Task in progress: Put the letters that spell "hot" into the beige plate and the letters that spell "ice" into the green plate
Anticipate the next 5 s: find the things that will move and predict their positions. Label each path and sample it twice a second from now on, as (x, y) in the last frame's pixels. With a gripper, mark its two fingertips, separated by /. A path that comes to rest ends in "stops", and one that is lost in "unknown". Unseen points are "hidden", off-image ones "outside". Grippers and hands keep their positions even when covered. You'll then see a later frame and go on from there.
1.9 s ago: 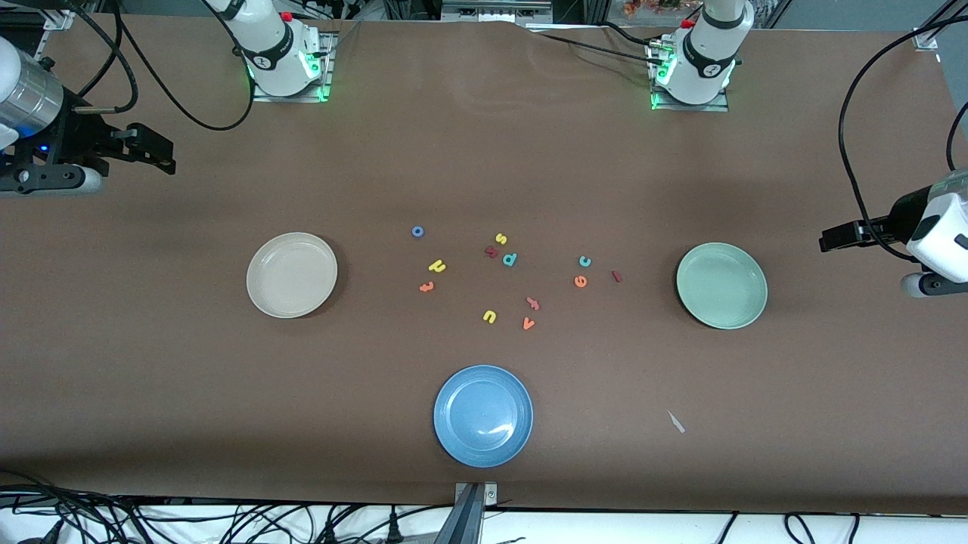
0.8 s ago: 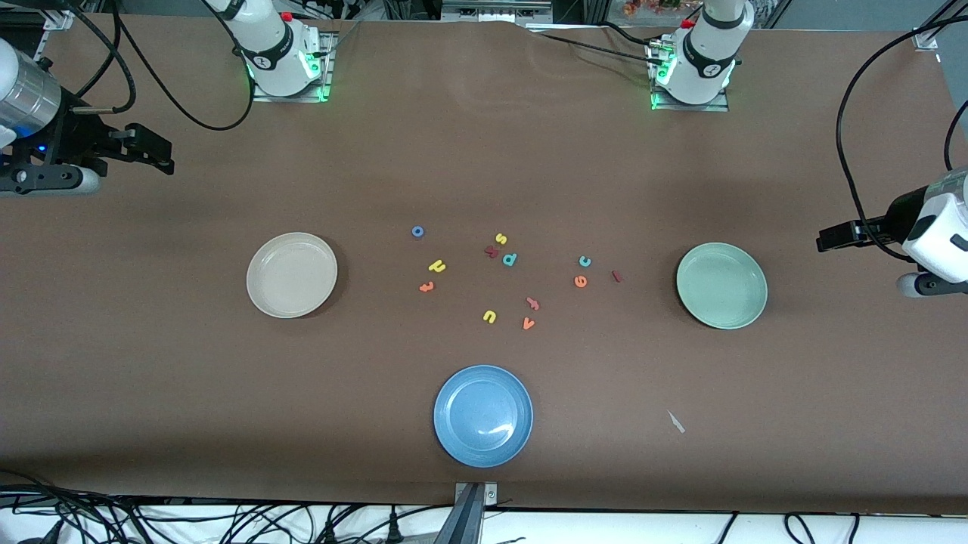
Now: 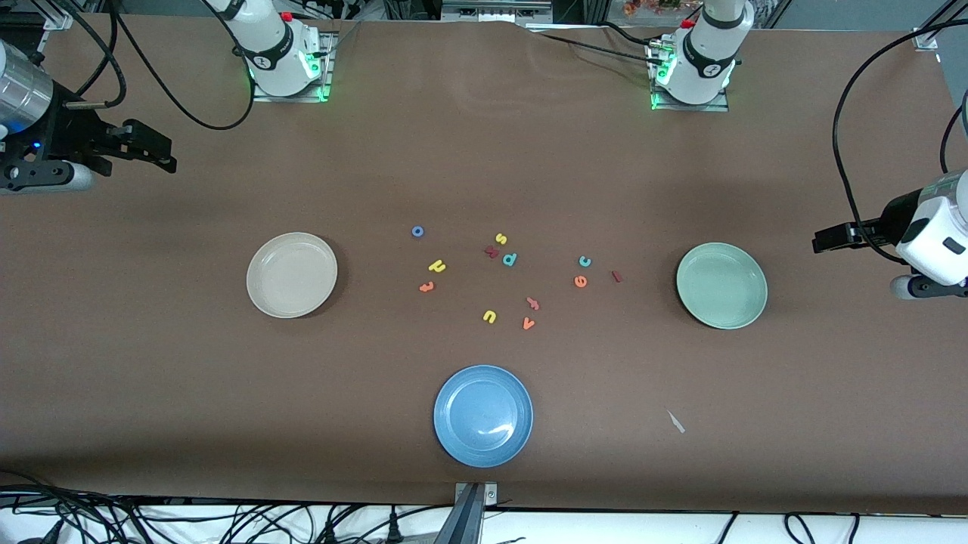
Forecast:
robot's left gripper: (816, 246)/(873, 240) (815, 247)/(871, 241) (814, 246)/(870, 241) (814, 246)/(870, 241) (813, 247)/(870, 241) (774, 248)/(830, 241) (646, 279)/(693, 269) (595, 278)/(635, 271) (578, 262)/(613, 258) (572, 262)/(598, 259) (574, 263)/(594, 260)

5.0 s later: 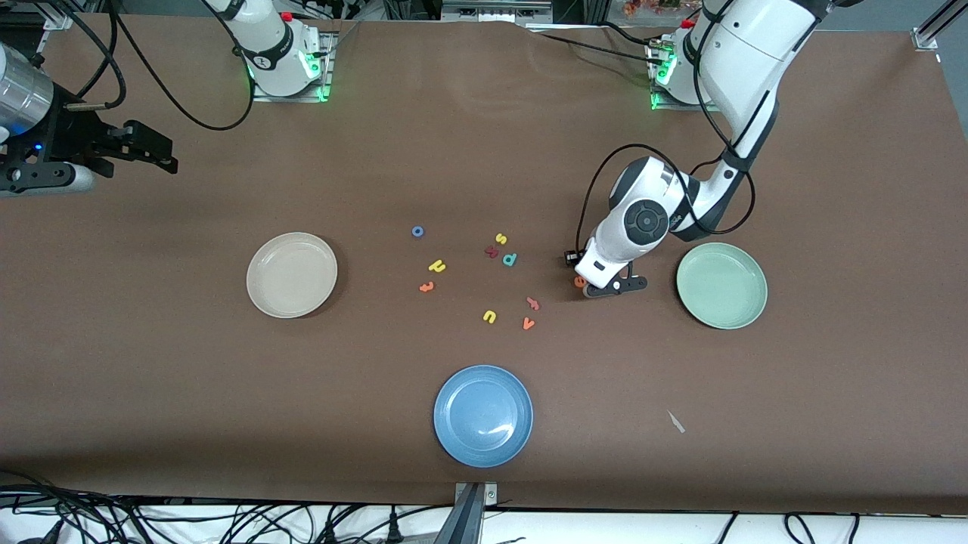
robot's left gripper: (574, 263)/(594, 260) (574, 262)/(584, 260) (574, 263)/(584, 262) (640, 257)/(651, 255) (722, 269)/(734, 268) (701, 275)/(721, 272) (670, 288)/(709, 276) (622, 300)/(650, 274) (603, 290)/(622, 272) (604, 284)/(619, 271) (609, 281)/(613, 277)
robot's right gripper: (115, 171)/(173, 168) (128, 177)/(184, 172) (143, 183)/(197, 178) (190, 201)/(242, 193) (257, 224)/(306, 219) (345, 222)/(389, 222) (372, 216)/(411, 215) (387, 219)/(425, 215) (399, 224)/(434, 218) (401, 228)/(431, 221) (400, 234)/(427, 226)

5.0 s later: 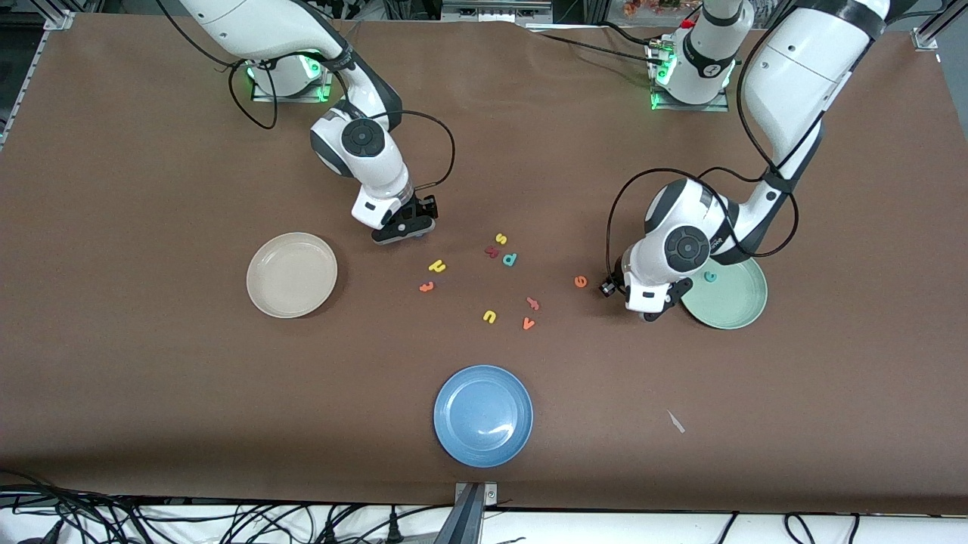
blue letter o: (417, 231) hidden hidden hidden hidden hidden (304, 278) stops
robot's left gripper: (609, 280)/(612, 277) (642, 269)/(645, 267) (702, 251)/(705, 250) (696, 257)/(713, 253) (663, 270)/(702, 256) (591, 277)/(628, 262) (573, 290)/(607, 273) (564, 286)/(595, 270) (566, 281)/(582, 273) (571, 285)/(586, 277) (576, 286)/(585, 281)
robot's right gripper: (399, 234)/(426, 227) (405, 239)/(430, 232) (411, 239)/(427, 234) (409, 241)/(420, 238) (347, 255)/(359, 252) (285, 266)/(303, 262) (296, 260)/(324, 255) (376, 251)/(402, 251) (396, 275)/(421, 275) (408, 284)/(433, 283) (414, 287)/(437, 285)

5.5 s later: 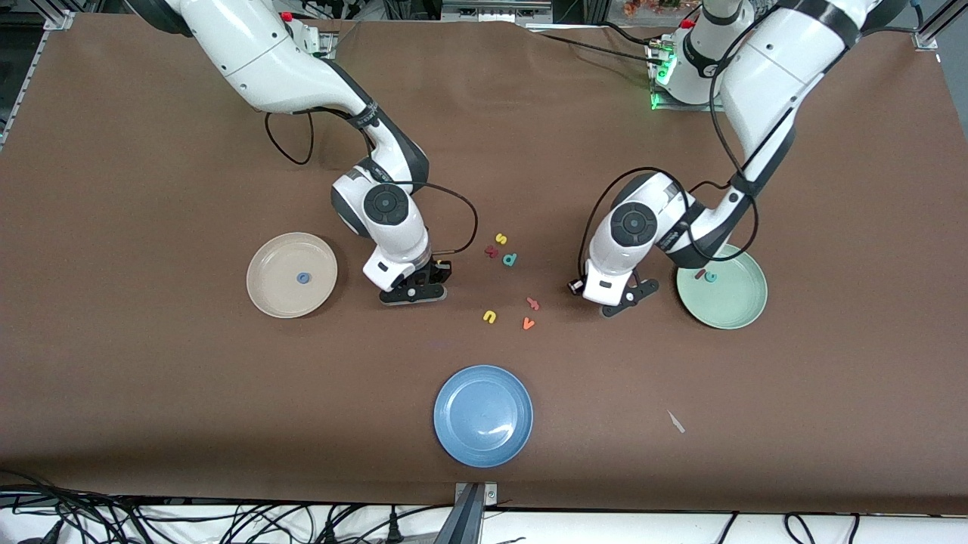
robot's left gripper: (585, 288)/(594, 283) (675, 282)/(687, 278) (758, 283)/(769, 281) (739, 293)/(763, 288) (771, 283)/(820, 275) (808, 262)/(861, 249) (794, 250)/(849, 237) (812, 252)/(866, 240) (796, 271)/(848, 260) (789, 281)/(840, 270) (785, 285)/(835, 274)
robot's right gripper: (418, 289)/(433, 288) (385, 304)/(399, 302) (292, 292)/(307, 288) (297, 270)/(312, 267) (287, 269)/(321, 264) (353, 258)/(385, 260) (411, 256)/(442, 260) (419, 258)/(449, 263) (422, 259)/(449, 263) (423, 265)/(451, 269) (424, 269)/(450, 272)

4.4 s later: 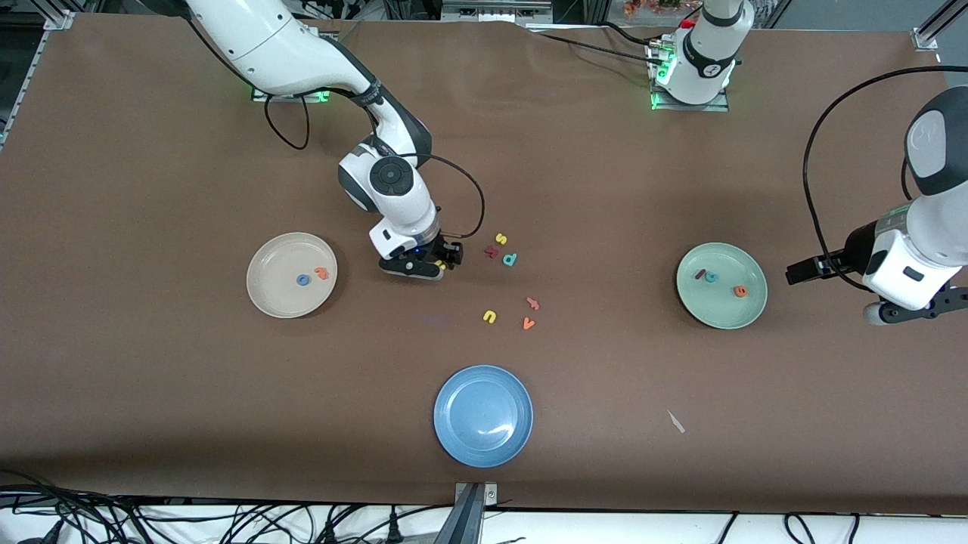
robot's right gripper: (423, 263)/(450, 267) (424, 268)/(450, 272) (429, 270)/(449, 273) (436, 272)/(444, 273) (435, 273)/(445, 274) (433, 272)/(445, 274) (437, 273)/(442, 274) (439, 273)/(440, 273) (433, 274)/(434, 274) (436, 264)/(452, 267) (443, 258)/(458, 261)

